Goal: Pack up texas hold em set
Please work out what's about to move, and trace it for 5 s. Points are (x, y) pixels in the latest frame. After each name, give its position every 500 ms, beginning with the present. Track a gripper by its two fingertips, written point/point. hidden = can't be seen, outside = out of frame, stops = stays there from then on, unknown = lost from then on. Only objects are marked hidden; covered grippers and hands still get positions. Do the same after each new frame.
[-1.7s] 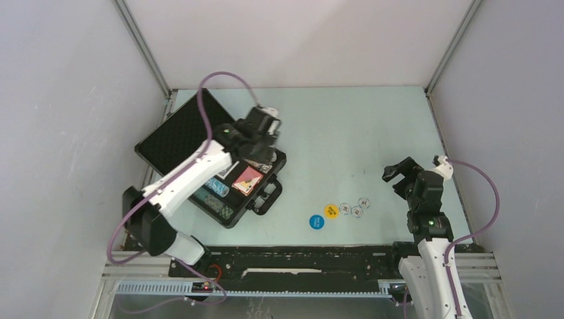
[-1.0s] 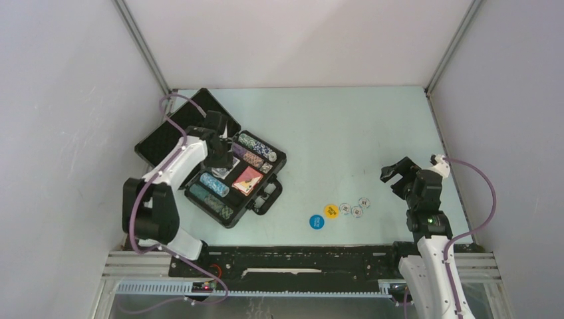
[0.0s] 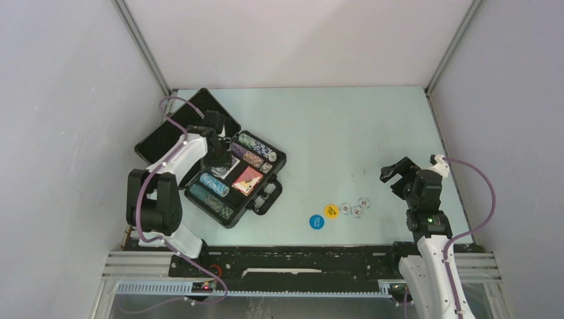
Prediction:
robot's left gripper: (213, 170)/(227, 168) (210, 168)/(230, 166) (224, 151)/(249, 151) (255, 143)/(278, 154) stops
robot's right gripper: (384, 169)/(402, 183) (381, 169)/(399, 183) (356, 174)/(376, 182) (352, 187)/(374, 199) (361, 189)/(378, 208) (348, 192)/(364, 210) (352, 190)/(366, 208) (357, 190)/(371, 207) (358, 192)/(371, 207) (359, 194)/(370, 208) (361, 198)/(368, 206)

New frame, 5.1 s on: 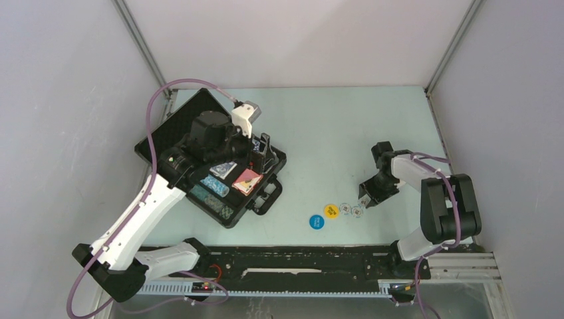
white poker chip: (365, 201) (362, 202) (357, 206) (356, 209) stops
robot's right gripper: (361, 198)/(367, 207) (360, 198)/(366, 207) (354, 203)/(361, 211) (354, 206)/(360, 214) (354, 205)/(362, 215) (342, 201)/(353, 217) (339, 200)/(349, 217) (343, 204)/(349, 215) (342, 204)/(348, 213) (350, 198)/(355, 207) (356, 205)/(361, 214)

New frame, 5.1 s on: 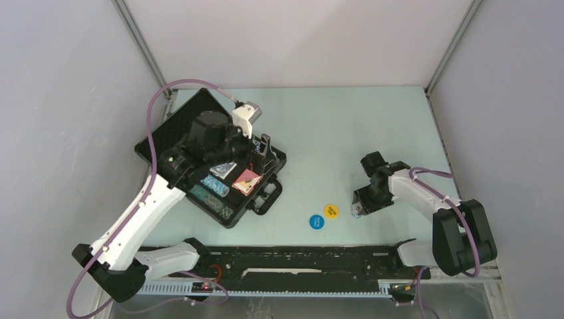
white poker chip: (356, 211) (356, 211) (356, 211) (356, 211) (356, 211) (355, 210) (355, 210) (353, 208) (347, 201) (341, 194) (338, 191)
white poker chip: (356, 208) (356, 209) (356, 210) (356, 210) (356, 210) (355, 210) (355, 210) (353, 208) (347, 201) (341, 194) (338, 191)
robot's left gripper: (257, 147)/(278, 160) (257, 147)/(278, 160) (257, 147)/(278, 160) (258, 147)/(279, 160) (258, 147)/(279, 160) (258, 147)/(279, 160) (259, 149)/(280, 162) (274, 157)/(293, 165) (316, 198)/(325, 195) (331, 197)/(335, 192) (334, 193)/(336, 191)
robot's right gripper: (356, 204)/(360, 214) (355, 205)/(360, 214) (352, 200)/(362, 219) (353, 203)/(361, 220) (353, 206)/(360, 219) (353, 207)/(358, 216) (353, 207)/(358, 217) (351, 205)/(356, 214) (344, 198)/(350, 208) (337, 190)/(343, 199) (333, 190)/(339, 200)

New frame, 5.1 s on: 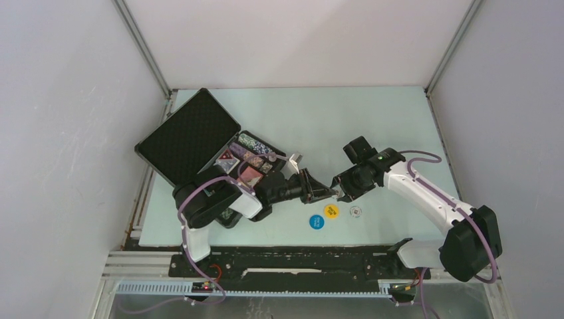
white poker chip: (337, 191) (327, 195) (275, 159) (243, 137) (243, 137) (243, 137) (243, 137) (243, 137) hidden hidden hidden
white poker chip: (337, 191) (327, 195) (275, 159) (243, 137) (243, 137) (243, 137) (243, 137) (243, 137) hidden hidden hidden
robot's left gripper: (334, 193)/(335, 191) (325, 194)/(325, 194) (260, 183)/(260, 183) (229, 190)/(229, 190) (229, 189)/(229, 189) (228, 191)/(228, 191) (220, 188)/(227, 192) (212, 183)/(225, 190) (216, 173)/(240, 182) (240, 146)/(264, 156) (242, 150)/(266, 161)
robot's right gripper: (333, 189)/(339, 199) (331, 177)/(348, 198) (357, 170)/(376, 181) (355, 180)/(374, 189) (355, 184)/(374, 194) (355, 185)/(374, 194) (353, 187)/(372, 196) (351, 189)/(370, 199) (348, 196)/(371, 207) (355, 199)/(370, 215) (346, 199)/(360, 217)

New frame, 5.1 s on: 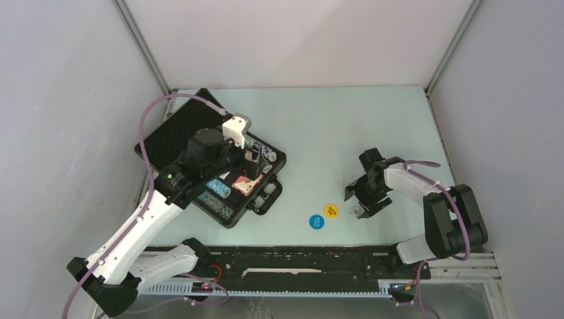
white poker chip: (355, 211) (355, 211) (355, 209) (354, 208) (350, 202) (342, 193) (337, 186) (336, 183) (315, 179) hidden hidden
robot's left gripper: (243, 150)/(266, 161) (242, 150)/(266, 160) (242, 150)/(266, 161) (247, 153)/(269, 165) (260, 160)/(281, 171) (297, 183)/(313, 184) (325, 185)/(332, 185) (333, 185)/(333, 185) (316, 183)/(316, 183) (263, 181)/(263, 181) (231, 184)/(231, 184)
robot's right gripper: (347, 200)/(360, 217) (350, 205)/(361, 220) (351, 206)/(359, 217) (351, 207)/(357, 214) (346, 200)/(352, 208) (337, 192)/(342, 200) (330, 182)/(334, 191) (329, 181)/(334, 189) (337, 168)/(351, 187) (349, 175)/(367, 183) (351, 186)/(370, 193)

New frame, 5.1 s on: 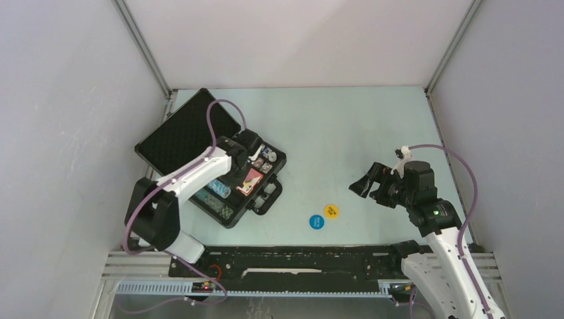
robot's left gripper: (230, 185)/(230, 185) (227, 192)/(227, 192) (224, 191)/(232, 194) (212, 185)/(221, 189) (207, 180)/(225, 184) (212, 181)/(237, 188) (252, 169)/(275, 174) (256, 149)/(279, 161) (297, 203)/(316, 216) (308, 214)/(328, 228) (310, 216)/(325, 227)
robot's right gripper: (351, 187)/(370, 194) (351, 187)/(369, 194) (350, 188)/(367, 194) (349, 189)/(366, 196) (346, 191)/(363, 197) (339, 195)/(356, 199) (330, 203)/(350, 207) (328, 202)/(349, 215) (365, 170)/(386, 182) (372, 174)/(394, 183) (370, 175)/(392, 184)

